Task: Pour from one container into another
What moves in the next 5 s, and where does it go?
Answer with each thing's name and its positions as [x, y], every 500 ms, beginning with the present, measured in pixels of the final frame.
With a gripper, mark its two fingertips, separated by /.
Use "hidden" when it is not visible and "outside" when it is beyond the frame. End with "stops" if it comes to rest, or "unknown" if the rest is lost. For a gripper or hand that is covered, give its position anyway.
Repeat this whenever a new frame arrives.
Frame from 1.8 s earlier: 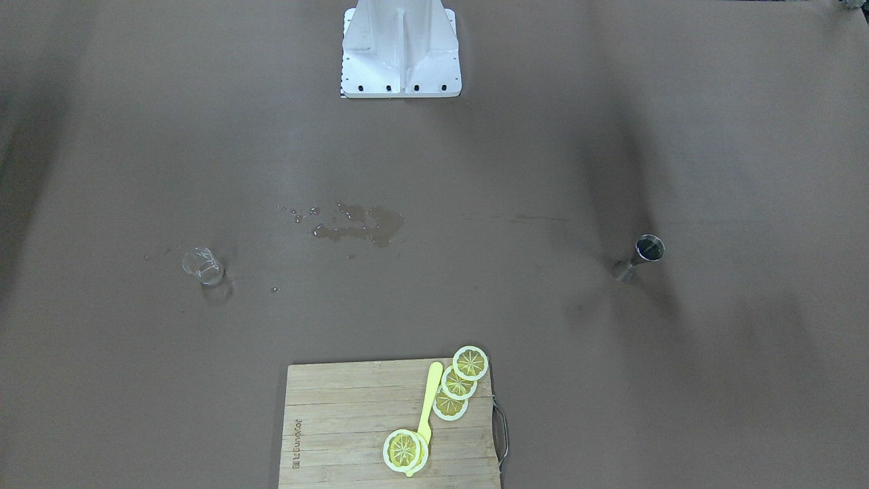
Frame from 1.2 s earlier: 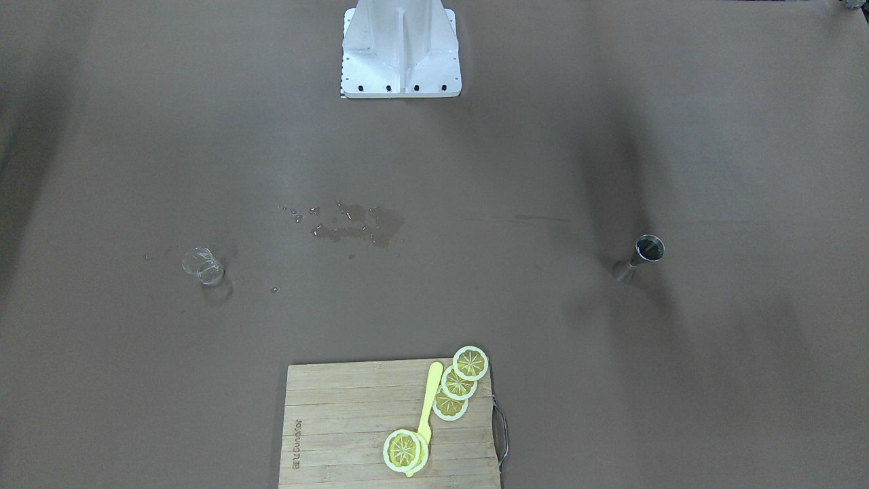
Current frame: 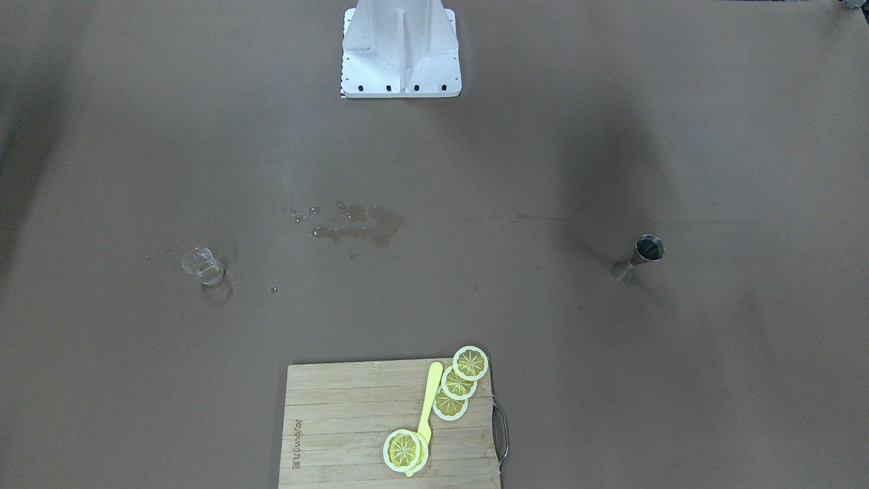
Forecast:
robot's left gripper: outside outside outside [864, 182]/[819, 192] [805, 177]/[759, 185] [708, 152]/[661, 162] [657, 148]/[610, 156] [656, 158]/[610, 164] [670, 161]/[624, 169] [680, 171]/[632, 182] [660, 169]/[619, 182]
robot's right gripper: outside outside outside outside [0, 204]/outside [48, 181]/[2, 230] [67, 159]/[31, 214] [69, 166]/[41, 221] [68, 183]/[42, 237] [90, 203]/[61, 254] [130, 208]/[105, 256]

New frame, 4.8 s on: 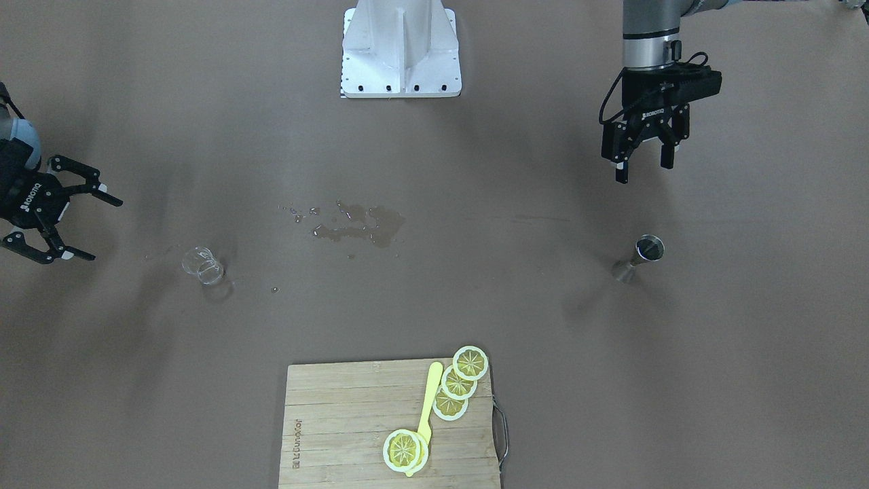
robot's left gripper: [667, 170]/[625, 183] [661, 172]/[620, 185] [661, 179]/[622, 193] [656, 193]/[617, 207] [653, 205]/[613, 220] [649, 219]/[609, 235] [661, 230]/[620, 248] [658, 248]/[618, 267] [663, 255]/[624, 274] [663, 258]/[627, 277] [660, 263]/[631, 279]
robot's right gripper: [120, 207]/[94, 257] [144, 207]/[123, 254] [157, 214]/[138, 260] [172, 227]/[155, 272] [187, 235]/[171, 279] [199, 235]/[184, 279] [208, 239]/[193, 282] [211, 246]/[195, 289] [214, 248]/[198, 289] [216, 251]/[202, 287] [215, 257]/[205, 284]

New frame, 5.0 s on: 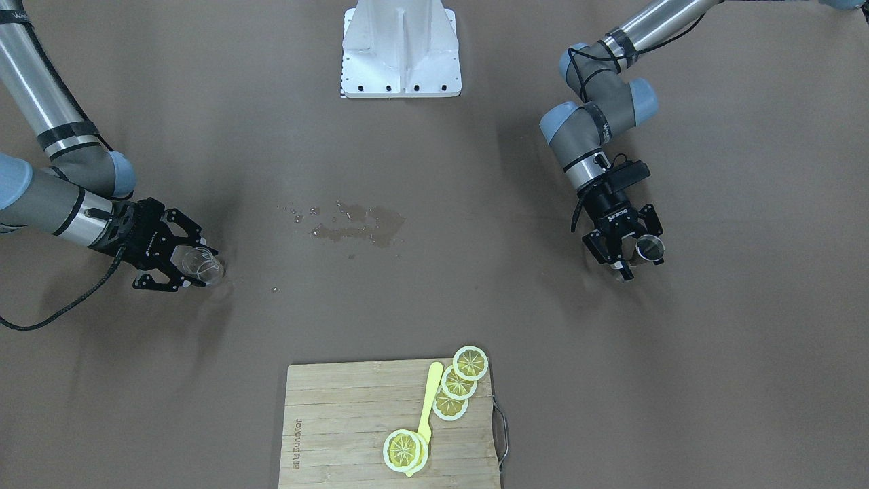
small clear glass cup: [204, 266] [205, 266] [207, 266] [205, 263] [200, 259] [196, 253] [198, 244] [224, 221] [239, 215] [259, 209] [283, 202]
steel jigger: [638, 258] [645, 258] [658, 259] [646, 261] [623, 264] [576, 264] [531, 260] [499, 245] [479, 230] [460, 220] [443, 213]
robot's left gripper: [660, 263]/[630, 279] [657, 273]/[645, 279] [674, 279]/[663, 285] [673, 284]/[662, 289] [634, 290]/[622, 293] [573, 295]/[560, 296] [537, 291]/[524, 289] [500, 274]/[489, 269] [479, 262]/[469, 256] [446, 247]/[436, 240] [436, 243]/[426, 236]
robot's right gripper: [215, 256]/[205, 284] [215, 259]/[206, 282] [217, 258]/[208, 282] [217, 258]/[206, 283] [217, 254]/[203, 281] [212, 256]/[195, 282] [208, 243]/[193, 268] [234, 218]/[224, 244] [247, 210]/[239, 238] [260, 207]/[251, 236] [282, 203]/[273, 231]

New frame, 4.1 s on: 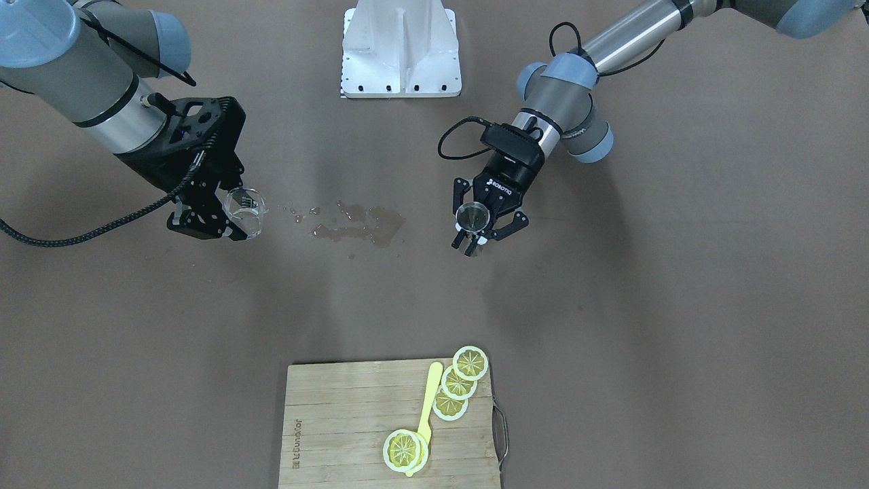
small clear glass cup: [243, 213] [266, 207] [290, 200] [296, 186] [298, 171] [296, 159] [286, 153] [277, 135] [271, 124] [275, 130] [279, 136]
steel jigger: [472, 225] [455, 218] [438, 211] [420, 198] [401, 185] [383, 176] [365, 177] [352, 179] [342, 180] stops
robot's left gripper: [467, 256]/[456, 250] [441, 245]/[431, 237] [431, 241]/[421, 234] [402, 226]/[394, 218] [383, 207]/[376, 198] [373, 201]/[366, 192] [351, 202]/[345, 193] [335, 205]/[328, 196] [330, 204]/[324, 195] [325, 197]/[319, 188] [325, 197]/[319, 189]
robot's right gripper: [251, 209]/[242, 237] [264, 207]/[255, 235] [290, 200]/[281, 228] [310, 181]/[303, 208] [309, 164]/[304, 189] [287, 158]/[282, 183] [283, 152]/[276, 178] [275, 131]/[268, 156] [261, 114]/[255, 139] [258, 113]/[253, 140] [276, 126]/[270, 153]

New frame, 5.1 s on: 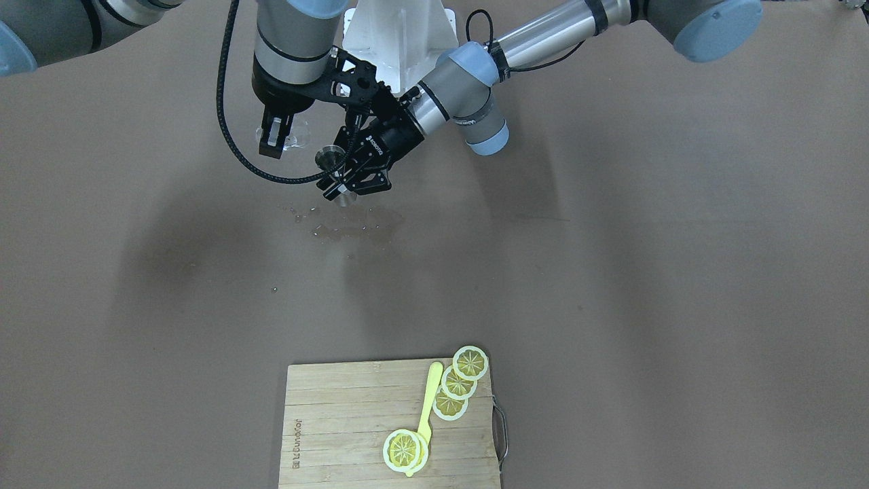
robot's right gripper: [278, 126]/[271, 153] [275, 119]/[268, 146] [284, 121]/[276, 149] [281, 119]/[273, 147] [289, 125]/[280, 152] [291, 126]/[282, 154] [290, 125]/[280, 152] [291, 124]/[281, 151] [293, 123]/[282, 151] [289, 115]/[279, 143] [289, 109]/[278, 138]

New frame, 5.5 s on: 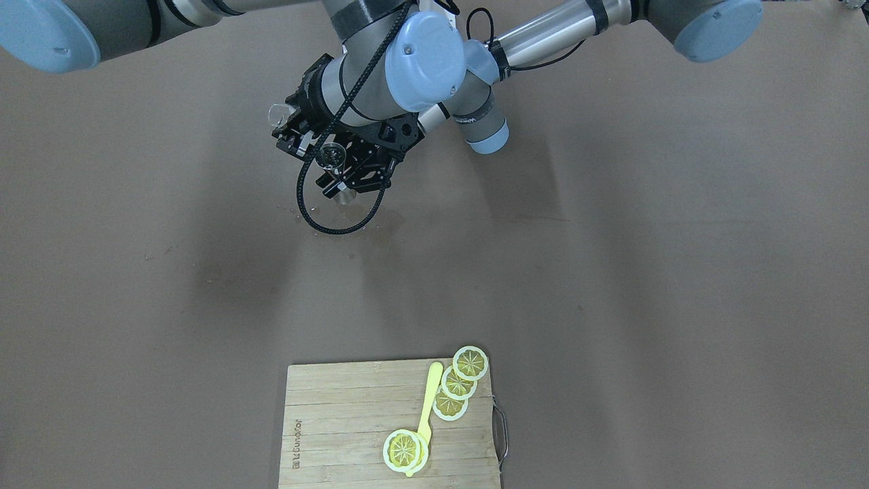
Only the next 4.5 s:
small clear glass cup: [292, 121] [278, 112] [264, 104] [231, 118] [192, 138] [165, 163] [162, 200] [159, 237] [155, 267] [146, 274]
steel jigger: [337, 173] [340, 172] [343, 171] [380, 183] [425, 198] [469, 209] [508, 209] [547, 209] [587, 213] [631, 227]
robot's left gripper: [325, 195]/[319, 187] [326, 196]/[320, 187] [329, 195]/[324, 187] [353, 197]/[347, 189] [403, 221]/[394, 213] [463, 242]/[453, 234] [513, 240]/[502, 232] [553, 239]/[542, 232] [573, 242]/[561, 236] [617, 256]/[605, 251]
robot's right gripper: [290, 106]/[280, 135] [291, 96]/[280, 126] [266, 86]/[255, 116] [207, 81]/[197, 114] [182, 119]/[171, 152] [168, 157]/[158, 190] [178, 200]/[163, 232] [186, 236]/[169, 268] [173, 267]/[156, 297] [156, 279]/[141, 308]

